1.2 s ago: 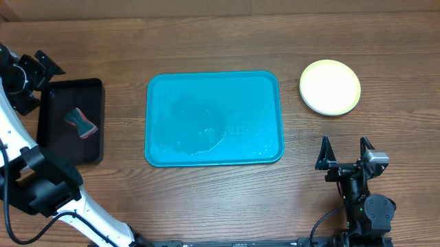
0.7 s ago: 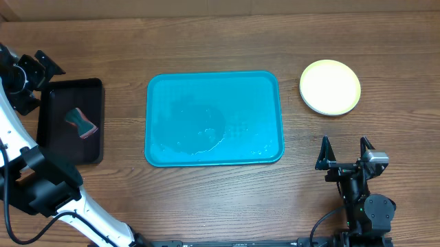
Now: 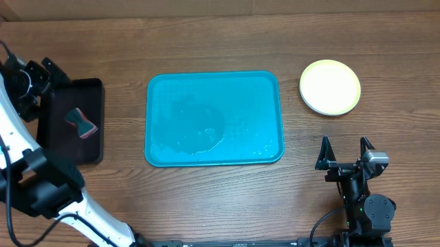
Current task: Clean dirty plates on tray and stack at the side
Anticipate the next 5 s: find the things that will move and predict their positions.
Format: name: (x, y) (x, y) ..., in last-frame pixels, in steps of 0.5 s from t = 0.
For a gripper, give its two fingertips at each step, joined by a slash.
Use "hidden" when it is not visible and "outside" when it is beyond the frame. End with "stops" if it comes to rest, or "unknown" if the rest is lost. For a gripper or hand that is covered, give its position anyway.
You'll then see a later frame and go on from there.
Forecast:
robot's left gripper: (48, 106)/(71, 77) (92, 82)/(131, 71) (98, 148)/(138, 139) (108, 157)/(145, 150) (101, 151)/(137, 143) (108, 149)/(144, 143) (112, 147)/(150, 144) stops

